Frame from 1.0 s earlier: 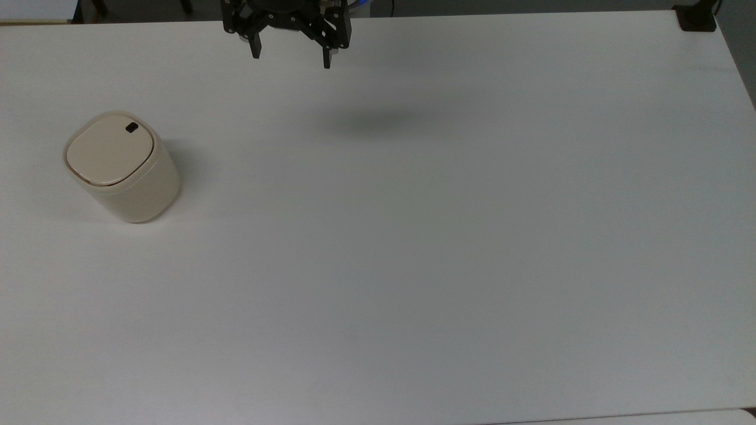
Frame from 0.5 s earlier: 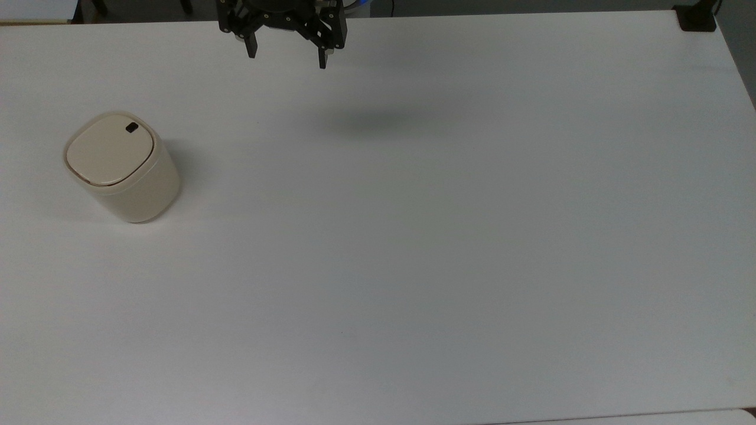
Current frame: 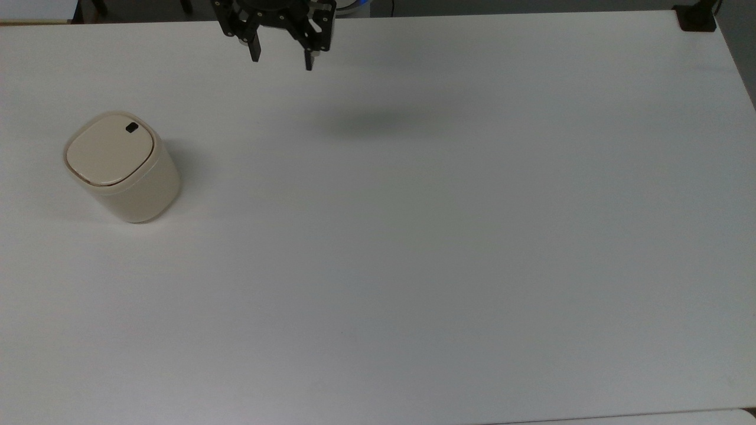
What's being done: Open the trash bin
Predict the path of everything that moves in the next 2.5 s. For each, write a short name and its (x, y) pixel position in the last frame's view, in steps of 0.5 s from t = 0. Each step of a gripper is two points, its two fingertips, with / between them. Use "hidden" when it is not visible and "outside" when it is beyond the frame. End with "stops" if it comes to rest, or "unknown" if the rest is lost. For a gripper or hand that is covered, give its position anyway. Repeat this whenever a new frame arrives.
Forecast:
gripper: (257, 58)/(306, 66) (203, 71)/(204, 72) (143, 115)/(144, 116) (136, 142)/(136, 142) (137, 144)/(137, 144) (129, 144)/(130, 145)

